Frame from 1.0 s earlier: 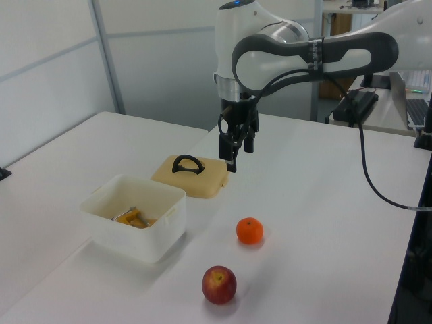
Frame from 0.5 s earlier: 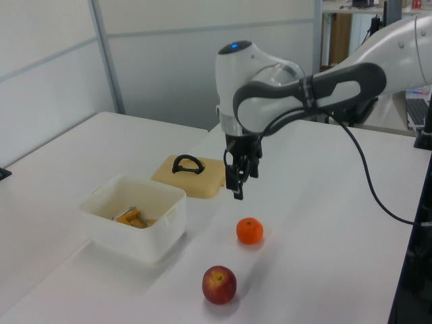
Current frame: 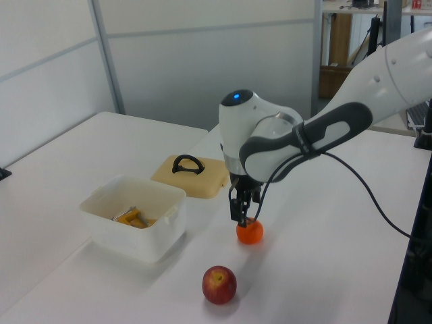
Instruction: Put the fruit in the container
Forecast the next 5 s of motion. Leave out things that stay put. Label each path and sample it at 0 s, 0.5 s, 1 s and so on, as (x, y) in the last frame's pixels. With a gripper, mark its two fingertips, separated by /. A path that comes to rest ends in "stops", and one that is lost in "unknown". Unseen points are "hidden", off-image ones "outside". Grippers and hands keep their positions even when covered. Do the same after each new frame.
orange: (250, 231) (250, 229) (248, 223) (216, 184) (180, 180) (167, 198) (167, 213) (167, 219) stops
gripper: (256, 202)/(243, 224) (258, 214)/(247, 237) (257, 216)/(245, 235) (228, 177)/(209, 189) (189, 177)/(165, 182) (181, 192)/(152, 199) (186, 188)/(159, 200) (219, 213)/(200, 234) (224, 253)/(207, 280) (231, 272)/(216, 302) (228, 274)/(214, 301)

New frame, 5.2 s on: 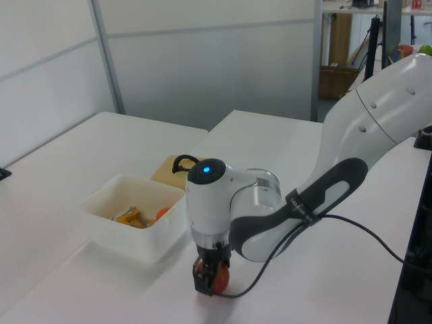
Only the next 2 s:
red apple: (213, 277) (175, 195) (151, 190) (144, 234) (144, 234)
gripper: (224, 268)/(209, 294) (189, 194)/(165, 207) (166, 190)/(140, 199) (166, 187)/(135, 196) (207, 183)/(185, 202)

